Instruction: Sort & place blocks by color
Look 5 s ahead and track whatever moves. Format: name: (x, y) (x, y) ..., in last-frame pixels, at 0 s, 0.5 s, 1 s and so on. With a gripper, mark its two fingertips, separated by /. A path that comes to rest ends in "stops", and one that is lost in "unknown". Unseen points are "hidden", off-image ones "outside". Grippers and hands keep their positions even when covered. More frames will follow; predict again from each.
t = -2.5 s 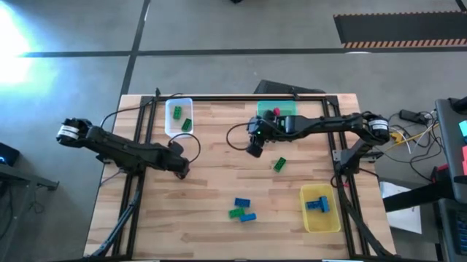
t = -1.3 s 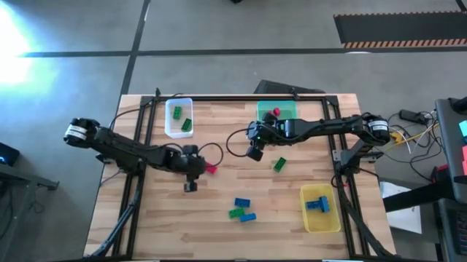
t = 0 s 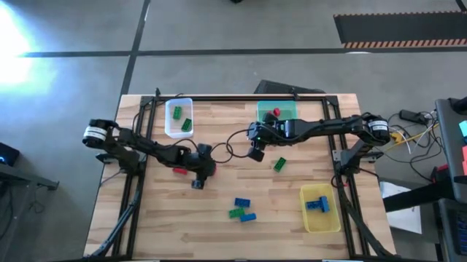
red block: (211, 169) (217, 173) (223, 178) (229, 183) (226, 178) (225, 169) stops
robot's left gripper: (213, 167)/(212, 173) (231, 167)/(230, 173) (234, 174)/(233, 181) (232, 180)/(231, 187) (229, 175)/(227, 183) (227, 165)/(228, 173) stops
robot's right gripper: (251, 139)/(253, 134) (239, 157)/(239, 152) (237, 172)/(237, 170) (238, 179)/(238, 177) (237, 181)/(238, 178) (229, 175)/(233, 162) (225, 177)/(230, 160) (229, 179)/(232, 161) (225, 177)/(228, 159) (220, 176)/(222, 162) (221, 173)/(222, 166)

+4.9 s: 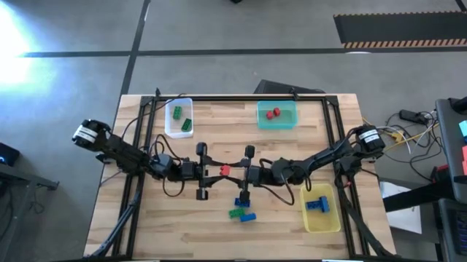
red block: (225, 170) (225, 170) (247, 142) hidden hidden hidden (275, 116) stops
robot's left gripper: (228, 165)/(228, 174) (228, 165)/(228, 178) (212, 147)/(215, 165) (203, 133)/(209, 151) (204, 134)/(210, 152) (210, 139)/(215, 157) (204, 154)/(209, 169) (182, 169)/(181, 184) (180, 165)/(179, 179) stops
robot's right gripper: (221, 173)/(222, 166) (221, 172)/(222, 165) (242, 147)/(245, 143) (267, 116)/(271, 114) (270, 112)/(277, 109) (261, 119)/(269, 114) (252, 137)/(258, 129) stops

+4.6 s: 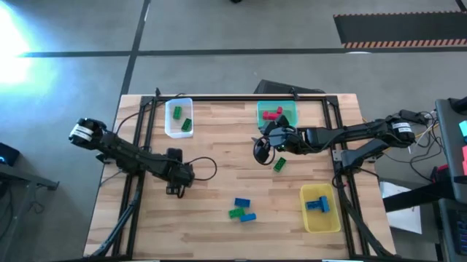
red block: hidden hidden hidden (226, 169) (233, 165) (234, 162) (237, 162) (238, 162) (238, 162) (254, 140) hidden
robot's left gripper: (180, 165)/(179, 179) (180, 169)/(180, 176) (205, 167)/(205, 173) (227, 166)/(228, 172) (234, 162)/(235, 169) (234, 158)/(236, 165) (238, 160)/(240, 167) (238, 160)/(240, 167) (237, 158)/(240, 169) (230, 149)/(235, 164) (223, 133)/(230, 148)
robot's right gripper: (252, 138)/(258, 129) (252, 138)/(258, 129) (249, 147)/(253, 137) (243, 165)/(244, 152) (239, 167)/(239, 154) (237, 166)/(238, 154) (234, 167)/(235, 155) (234, 166)/(234, 159) (234, 166)/(234, 159) (245, 144)/(248, 138) (273, 103)/(277, 99)

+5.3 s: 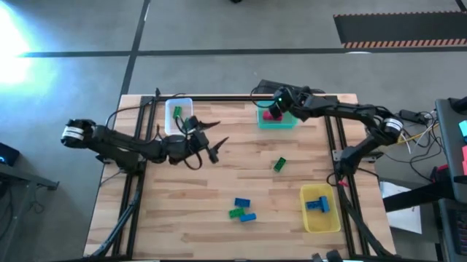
green block: (279, 164) (279, 164) (279, 164) (279, 164) (279, 164) (279, 164) hidden hidden hidden hidden (227, 157)
robot's left gripper: (220, 123)/(228, 136) (217, 113)/(226, 125) (219, 117)/(227, 130) (224, 131)/(229, 144) (226, 142)/(230, 157) (226, 144)/(230, 158) (226, 144)/(230, 158) (226, 144)/(230, 158) (226, 144)/(230, 158) (227, 151)/(229, 166) (226, 150)/(228, 165)
robot's right gripper: (283, 99)/(287, 96) (280, 105)/(287, 101) (277, 103)/(283, 99) (264, 136)/(266, 130) (267, 157)/(266, 146) (282, 163)/(277, 153) (284, 166)/(277, 158) (284, 168)/(278, 161) (275, 167)/(272, 162) (236, 162)/(236, 156) (225, 161)/(225, 155)

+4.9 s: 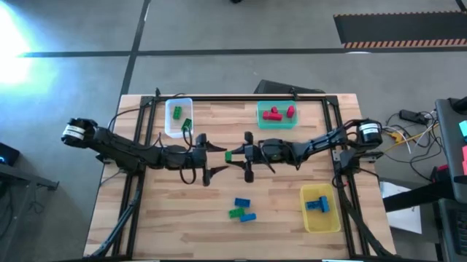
green block: (228, 156) (225, 158) (224, 158) (221, 149) (217, 138) hidden hidden hidden (185, 113) stops
robot's left gripper: (227, 151)/(229, 165) (231, 152)/(233, 165) (231, 154)/(232, 161) (228, 143)/(230, 149) (207, 118)/(212, 122) (184, 105)/(189, 107) (177, 103)/(185, 106) (186, 105)/(195, 110) (211, 135)/(217, 144) (214, 151)/(218, 162) (214, 150)/(218, 161)
robot's right gripper: (226, 160)/(227, 155) (222, 162)/(222, 156) (222, 163)/(222, 157) (223, 160)/(224, 149) (232, 148)/(236, 137) (236, 147)/(240, 137) (236, 148)/(240, 138) (236, 157)/(240, 148) (241, 183)/(243, 174) (247, 197)/(249, 186) (242, 205)/(243, 194)

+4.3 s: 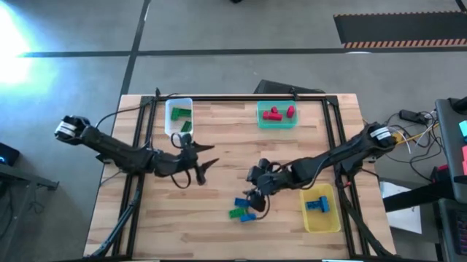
blue block: (242, 202) hidden hidden hidden hidden hidden hidden hidden hidden hidden (317, 211)
robot's right gripper: (244, 192)/(246, 182) (244, 202)/(246, 191) (242, 205)/(244, 194) (242, 198)/(243, 188) (243, 196)/(244, 190) (245, 193)/(245, 191) (277, 186)/(277, 184) (307, 189)/(309, 187) (317, 192)/(319, 189) (315, 194)/(318, 189) (312, 196)/(317, 189)

